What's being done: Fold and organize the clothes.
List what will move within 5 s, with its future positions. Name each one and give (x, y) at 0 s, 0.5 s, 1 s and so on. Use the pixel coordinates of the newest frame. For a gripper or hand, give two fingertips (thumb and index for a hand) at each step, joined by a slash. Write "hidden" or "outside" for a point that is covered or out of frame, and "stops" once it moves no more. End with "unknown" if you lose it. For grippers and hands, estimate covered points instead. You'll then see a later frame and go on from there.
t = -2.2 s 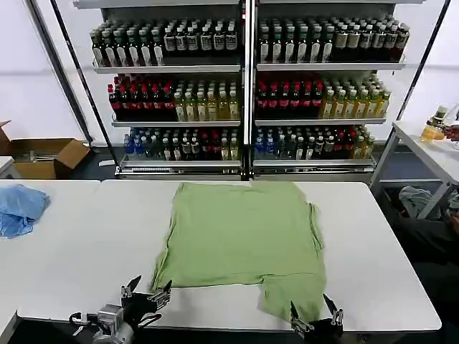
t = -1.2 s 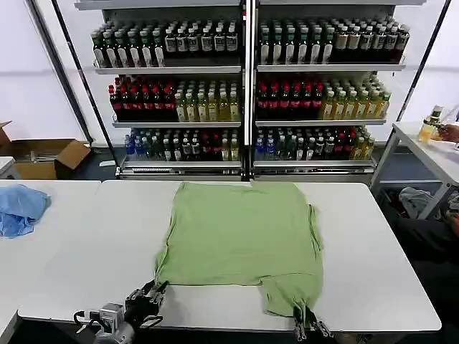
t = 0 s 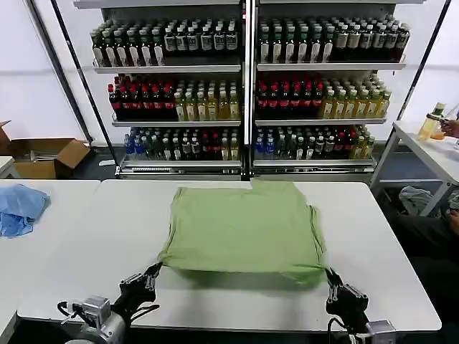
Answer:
green polo shirt: (245, 232) (244, 227) (244, 224) (244, 224) (244, 224) (244, 224) (246, 226) (248, 234) (250, 247) (250, 254) (250, 254)
yellow drink bottle: (431, 123) (422, 119) (417, 117) (431, 126) (450, 142) hidden hidden hidden hidden hidden hidden
metal tongs: (440, 120) (430, 116) (426, 114) (439, 122) (456, 135) hidden hidden hidden hidden hidden hidden
hand on the left: (443, 122)/(440, 127) (432, 117)/(430, 122) (428, 115)/(426, 120) (440, 119)/(437, 123) outside outside outside outside outside outside outside
robot's left gripper: (160, 262)/(161, 262) (163, 251)/(164, 252) (167, 244)/(168, 244) (159, 240)/(181, 245) (155, 245)/(178, 249) (168, 246)/(169, 247) (169, 248)/(170, 248) (168, 252)/(169, 252) (156, 273)/(178, 278) (150, 269)/(175, 277) (146, 234)/(170, 237)
robot's right gripper: (327, 264)/(327, 264) (316, 241)/(316, 241) (305, 233)/(305, 233) (291, 239)/(314, 232) (304, 247)/(329, 242) (314, 255)/(314, 255) (312, 258)/(312, 258) (320, 267)/(320, 267) (319, 287)/(346, 281) (326, 268)/(354, 262) (303, 226)/(327, 222)

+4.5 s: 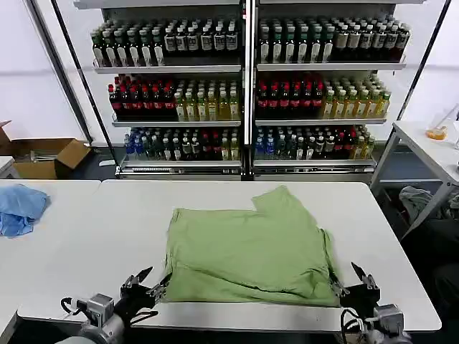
green polo shirt: (250, 254) (250, 254) (250, 254) (250, 254) (250, 254) (250, 254) (249, 253) (248, 253) (248, 256) (247, 264) (247, 267)
robot's left gripper: (150, 269)/(175, 277) (146, 234)/(170, 237) (155, 211)/(176, 213) (166, 205)/(186, 207) (179, 208)/(182, 209) (181, 212)/(182, 212) (178, 206)/(179, 206) (174, 206)/(175, 206) (174, 213)/(175, 213) (176, 229)/(177, 230) (170, 235)/(190, 240)
robot's right gripper: (326, 268)/(354, 262) (303, 226)/(327, 222) (283, 197)/(304, 194) (279, 189)/(299, 187) (276, 195)/(292, 193) (284, 198)/(284, 198) (284, 191)/(284, 191) (288, 189)/(288, 189) (301, 201)/(301, 201) (308, 223)/(308, 223) (295, 234)/(318, 231)

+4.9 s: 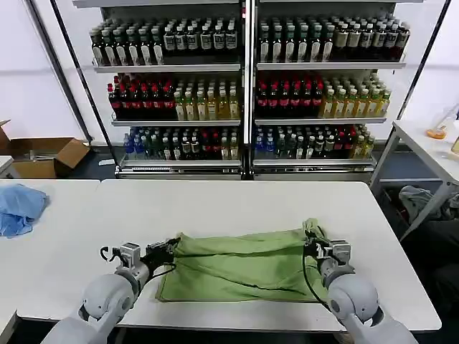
green polo shirt: (247, 267) (247, 267) (247, 267) (247, 267) (243, 266) (223, 265) (203, 265) (187, 264) (190, 264) stops
yellow drink bottle: (458, 145) (450, 132) (432, 120) (405, 110) (393, 104) (389, 103) (385, 101) (381, 100) (380, 102) (373, 121) (361, 153)
metal tongs: hidden hidden (442, 119) (414, 110) (401, 105) (396, 103) (392, 102) (389, 100) (388, 100) (388, 103) (389, 108)
hand on the left: outside outside (445, 121)/(443, 126) (416, 111)/(414, 116) (402, 106)/(400, 111) (397, 104)/(395, 109) (393, 102)/(390, 107) (389, 100)/(386, 105) (388, 99)/(386, 104) (387, 102)/(385, 107) (387, 107)/(385, 111)
hand on the right: outside outside outside outside outside outside outside (442, 219)/(440, 226) (441, 219)/(439, 226) (438, 216)/(435, 223) (432, 210)/(429, 217)
robot's left gripper: (179, 236)/(181, 237) (169, 236)/(191, 241) (164, 241)/(188, 244) (174, 252)/(176, 253) (176, 256)/(177, 256) (158, 246)/(159, 246) (109, 229)/(110, 228) (91, 241)/(117, 240) (97, 245)/(122, 243) (100, 243)/(124, 238) (98, 237)/(122, 231)
robot's right gripper: (305, 231)/(308, 230) (297, 234)/(321, 231) (309, 238)/(335, 235) (314, 242)/(340, 239) (317, 243)/(344, 240) (320, 241)/(348, 238) (318, 240)/(345, 236) (320, 240)/(347, 236) (321, 240)/(348, 237) (324, 241)/(351, 238) (324, 243)/(351, 240)

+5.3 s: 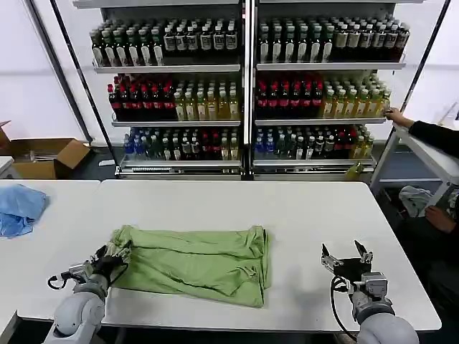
green polo shirt: (191, 264) (191, 264) (172, 261) (159, 257) (178, 258) (192, 258) stops
metal tongs: (389, 112) (398, 113) (439, 134) (446, 149) stops
hand on the left: (387, 110)/(384, 114) (398, 113)/(395, 118) (443, 135)/(438, 140) (450, 145)/(448, 150) (446, 162)/(444, 167) (443, 181)/(441, 186) (440, 206)/(438, 214) (437, 231)/(435, 242) (436, 244)/(432, 254) (434, 253)/(431, 263) (432, 262)/(429, 272)
hand on the right: (429, 207)/(425, 214) (428, 206)/(425, 214) (436, 226)/(434, 233) (432, 248)/(432, 255) (435, 255)/(437, 262) (438, 260)/(441, 268) (439, 259)/(442, 266) (441, 258)/(443, 265) (442, 262)/(444, 269) (442, 267)/(444, 274) (443, 273)/(445, 279)
robot's left gripper: (115, 241)/(123, 239) (120, 245)/(120, 245) (106, 243)/(107, 243) (85, 220)/(85, 220) (145, 211)/(146, 210) (189, 230)/(205, 221) (200, 232)/(217, 225) (154, 235)/(174, 230) (139, 247)/(160, 243) (148, 252)/(167, 247) (166, 252)/(166, 252)
robot's right gripper: (325, 244)/(352, 241) (324, 243)/(352, 240) (326, 242)/(354, 239) (324, 241)/(351, 238) (325, 240)/(352, 237) (322, 240)/(349, 237) (319, 241)/(346, 237) (318, 239)/(345, 236) stops

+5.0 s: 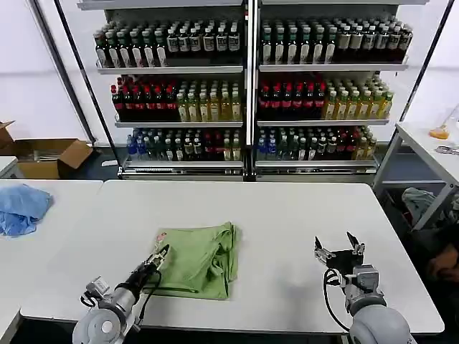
green polo shirt: (191, 262) (183, 257) (178, 251) (179, 245) (181, 239) (190, 238) (204, 242) (208, 243) (207, 242) (211, 241) (228, 235)
hand on the left: (432, 262)/(429, 272) (430, 264)/(426, 275) (429, 265)/(425, 276) (430, 266)/(426, 277) (431, 266)/(428, 277) (432, 265)/(429, 276) (432, 263)/(430, 274) (433, 266)/(431, 277) (435, 272)/(434, 283) (440, 278)/(440, 289) (446, 288)/(446, 300)
robot's left gripper: (166, 252)/(166, 252) (167, 250)/(167, 250) (133, 230)/(133, 229) (74, 198)/(74, 198) (170, 218)/(171, 218) (219, 218)/(239, 217) (230, 204)/(250, 203) (167, 197)/(188, 194) (136, 207)/(159, 202) (128, 213)/(151, 208) (127, 215)/(149, 210)
robot's right gripper: (318, 237)/(345, 233) (318, 236)/(344, 232) (318, 234)/(345, 231) (316, 235)/(343, 231) (316, 234)/(342, 231) (310, 233)/(337, 229) (305, 229)/(331, 225) (266, 233)/(289, 231) (252, 235)/(252, 235) (247, 235)/(247, 235) (263, 224)/(263, 224)

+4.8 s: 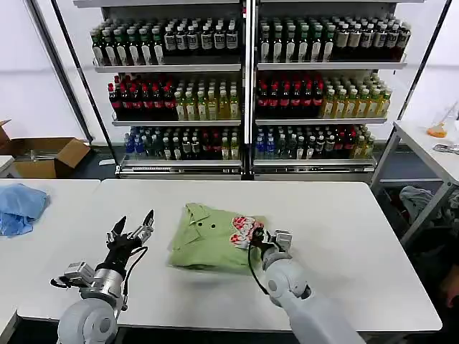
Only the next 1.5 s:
green polo shirt: (218, 239) (243, 231) stops
hand on the left: (445, 281)/(444, 292) (449, 300)/(449, 312) outside outside
robot's right gripper: (253, 232)/(253, 232) (268, 213)/(289, 211) (283, 199)/(306, 194) (305, 215)/(332, 212)

